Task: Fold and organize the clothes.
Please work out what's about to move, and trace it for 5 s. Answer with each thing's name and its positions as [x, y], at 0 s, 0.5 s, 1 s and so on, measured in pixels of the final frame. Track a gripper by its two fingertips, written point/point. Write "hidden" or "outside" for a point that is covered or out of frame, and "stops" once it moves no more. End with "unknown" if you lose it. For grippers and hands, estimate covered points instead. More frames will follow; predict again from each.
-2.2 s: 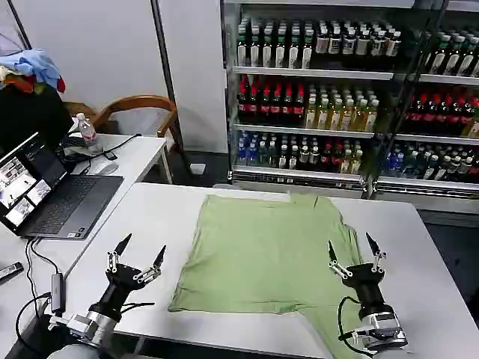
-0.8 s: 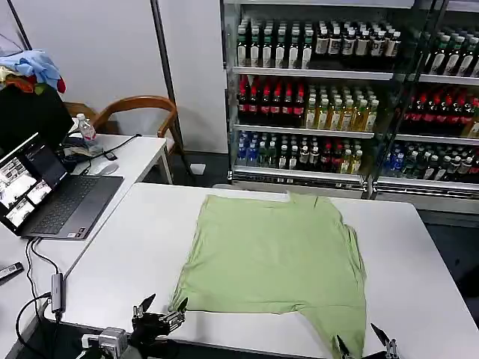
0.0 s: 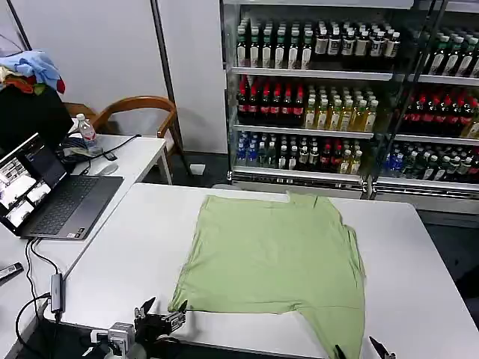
light green shirt: [275, 259] [275, 259] [276, 260] [276, 255] [274, 244] [274, 238] stops
robot's left gripper: [172, 301]/[174, 301] [175, 307]/[176, 307] [179, 300]/[180, 300] [184, 272]/[185, 272] [192, 255]/[193, 255] [193, 246]/[194, 246] [181, 243]/[203, 245] [174, 238]/[196, 241] [176, 251]/[199, 255] [183, 259]/[184, 259] [186, 265]/[187, 265]
robot's right gripper: [350, 347]/[350, 347] [349, 348]/[349, 348] [348, 334]/[348, 334] [342, 286]/[342, 286] [345, 247]/[345, 247] [341, 237]/[341, 237] [320, 238]/[344, 234] [327, 237]/[351, 233] [334, 249]/[359, 246] [344, 266]/[344, 266] [343, 271]/[343, 271]

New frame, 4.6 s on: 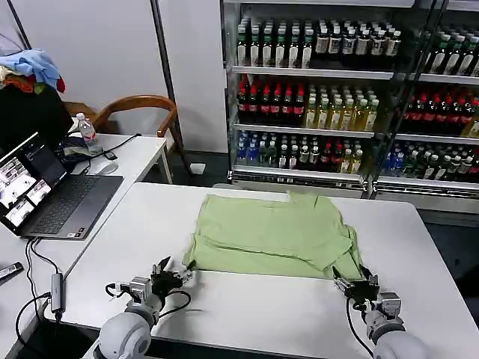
light green shirt: [273, 237] [272, 238] [271, 244] [268, 262] [266, 276] [266, 280] stops
robot's left gripper: [184, 260]/[186, 261] [186, 265]/[187, 265] [185, 272]/[186, 272] [173, 299]/[175, 299] [157, 311]/[185, 316] [153, 291]/[181, 297] [156, 259]/[181, 263] [160, 233]/[183, 236] [168, 224]/[189, 227] [179, 219]/[199, 223] [184, 218]/[204, 222]
robot's right gripper: [344, 268]/[344, 268] [343, 271]/[343, 271] [344, 276]/[344, 276] [344, 302]/[344, 302] [334, 327]/[363, 320] [335, 292]/[366, 283] [325, 247]/[352, 241] [317, 219]/[340, 216] [312, 210]/[334, 210] [314, 206]/[334, 206] [312, 209]/[332, 210]

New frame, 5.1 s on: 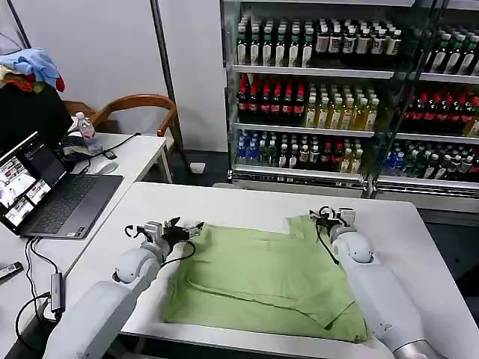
light green shirt: [266, 282] [266, 282] [266, 282] [266, 282] [266, 283] [266, 288] [266, 292] stops
robot's left gripper: [184, 219]/[204, 223] [194, 223]/[195, 223] [198, 225]/[198, 225] [198, 223]/[199, 223] [197, 234]/[198, 234] [190, 246]/[191, 247] [189, 251]/[190, 251] [190, 253]/[191, 254] [186, 255]/[188, 255] [187, 260]/[188, 260] [183, 262]/[184, 262]
robot's right gripper: [312, 210]/[332, 211] [323, 214]/[323, 214] [320, 214]/[320, 214] [321, 213]/[321, 213] [325, 220]/[325, 220] [329, 235]/[329, 235] [334, 252]/[334, 252] [338, 264]/[338, 264] [340, 270]/[340, 270] [340, 274]/[340, 274] [340, 277]/[340, 277]

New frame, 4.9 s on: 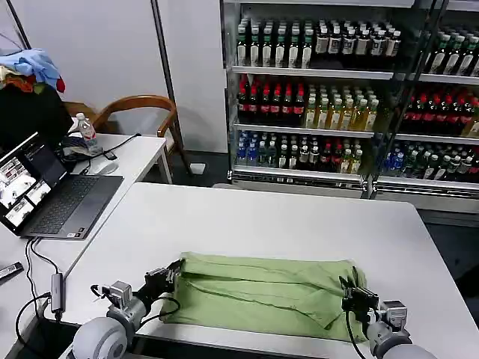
light green shirt: [266, 296] [267, 296] [267, 297] [267, 297] [267, 297] [268, 297] [268, 297] [267, 297] [233, 292] [193, 286] [191, 283]
robot's left gripper: [183, 261]/[184, 261] [172, 265]/[194, 271] [167, 256]/[191, 262] [164, 265]/[189, 267] [165, 271]/[190, 273] [169, 274]/[187, 274] [184, 281]/[185, 281] [187, 281]/[188, 281] [161, 272]/[163, 272] [99, 249]/[101, 249] [141, 251]/[142, 251]
robot's right gripper: [340, 276]/[340, 276] [328, 282]/[354, 279] [338, 278]/[366, 275] [346, 275]/[376, 271] [353, 272]/[384, 268] [358, 272]/[390, 268] [360, 271]/[392, 267] [361, 271]/[393, 267] [355, 267]/[387, 263] [349, 259]/[380, 255] [353, 262]/[385, 258]

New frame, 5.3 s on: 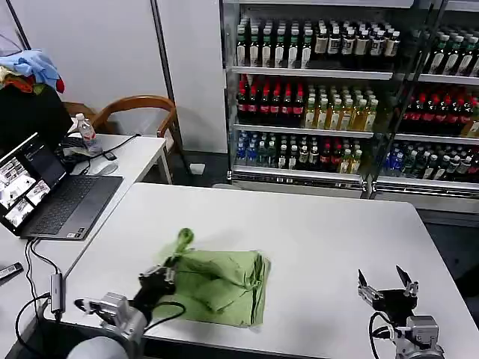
light green shirt: [207, 283] [213, 285] [215, 286] [216, 286] [216, 288] [216, 288] [216, 288] [216, 288] [217, 289] [181, 281] [121, 268]
robot's left gripper: [180, 255]/[182, 255] [216, 259]/[217, 259] [232, 261]/[233, 261] [232, 259]/[257, 262] [230, 247]/[256, 250] [165, 259]/[190, 258] [160, 269]/[184, 269] [177, 276]/[179, 276] [186, 282]/[187, 282] [174, 272]/[175, 272] [96, 251]/[97, 251]
robot's right gripper: [359, 268]/[391, 265] [378, 270]/[412, 268] [384, 269]/[419, 267] [387, 269]/[423, 266] [385, 264]/[420, 262] [371, 252]/[405, 248] [370, 250]/[403, 247] [373, 247]/[407, 244] [374, 248]/[408, 245] [366, 250]/[400, 247] [356, 245]/[388, 241]

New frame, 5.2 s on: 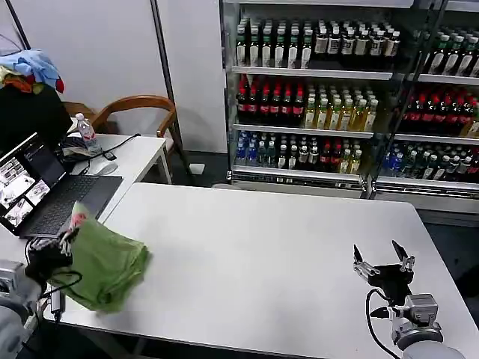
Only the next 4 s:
light green shirt: [97, 263] [146, 273] [204, 277] [233, 277] [250, 280] [258, 282] stops
robot's left gripper: [77, 232]/[78, 232] [162, 257]/[164, 257] [237, 251]/[238, 251] [258, 252]/[285, 259] [275, 245]/[303, 250] [208, 227]/[234, 232] [151, 224]/[178, 230] [142, 224]/[170, 232] [135, 220]/[164, 229]
robot's right gripper: [354, 242]/[386, 238] [374, 252]/[408, 249] [389, 257]/[425, 254] [396, 252]/[432, 250] [386, 243]/[420, 240] [361, 227]/[393, 223] [340, 218]/[370, 212] [342, 220]/[371, 214] [343, 221]/[373, 215]

